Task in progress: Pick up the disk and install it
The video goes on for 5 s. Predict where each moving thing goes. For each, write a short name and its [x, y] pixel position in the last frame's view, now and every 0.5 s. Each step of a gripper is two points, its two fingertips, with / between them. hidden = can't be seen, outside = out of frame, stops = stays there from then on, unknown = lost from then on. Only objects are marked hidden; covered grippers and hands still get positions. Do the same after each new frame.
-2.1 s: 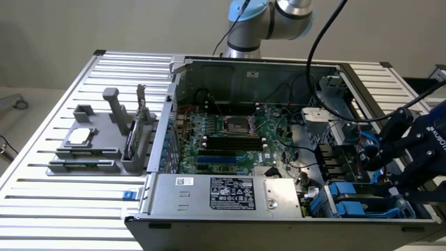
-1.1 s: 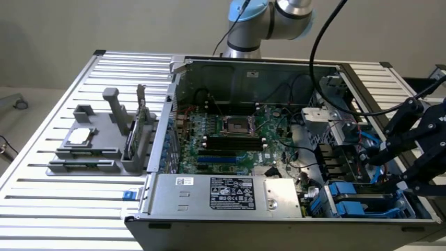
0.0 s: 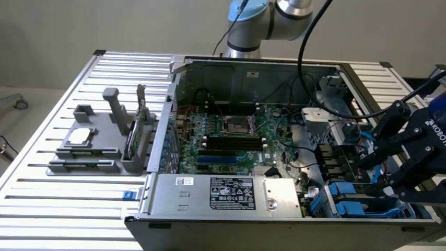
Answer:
gripper: [370, 194]/[362, 169] [369, 194]/[360, 169] [369, 194]/[360, 169] [369, 194]/[360, 169] [365, 194]/[357, 169] [358, 191]/[350, 167] [359, 182]/[351, 158] [362, 177]/[353, 153] [368, 176]/[358, 153] [372, 176]/[362, 153] [373, 173]/[363, 150]

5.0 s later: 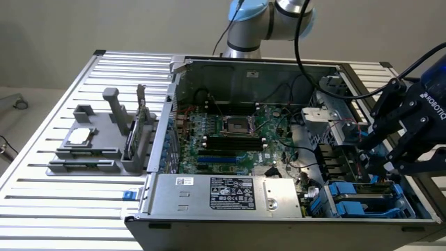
gripper: [373, 173]/[363, 150] [374, 170]/[364, 148] [374, 169]/[365, 147] [374, 169]/[364, 147] [372, 167]/[365, 151] [373, 168]/[365, 152] [371, 165]/[368, 159] [371, 165]/[369, 162] [369, 167]/[367, 163] [364, 171]/[363, 168] [363, 171]/[362, 168]

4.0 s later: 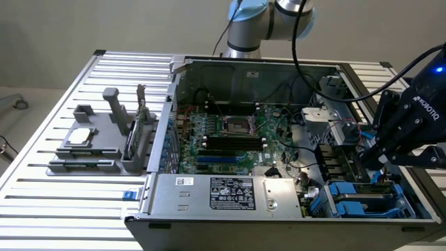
gripper: [369, 167]/[367, 163] [364, 171]/[363, 168] [363, 171]/[362, 168] [362, 171]/[360, 167] stops

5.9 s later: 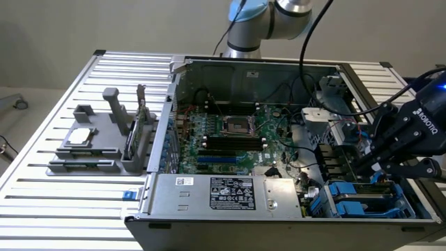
gripper: [361, 173]/[359, 170] [361, 176]/[359, 172] [361, 179]/[360, 175] [362, 181]/[360, 177] [362, 181]/[361, 178] stops

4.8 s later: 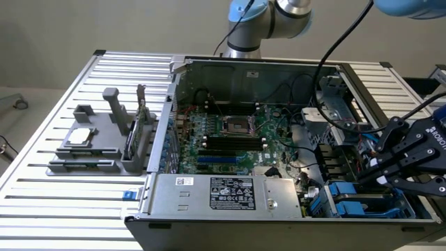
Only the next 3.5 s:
gripper: [363, 184]/[362, 181] [363, 185]/[362, 181] [363, 185]/[362, 181] [364, 186]/[362, 180] [367, 188]/[363, 176] [355, 190]/[351, 178] [343, 191]/[339, 178] [338, 188]/[334, 175]

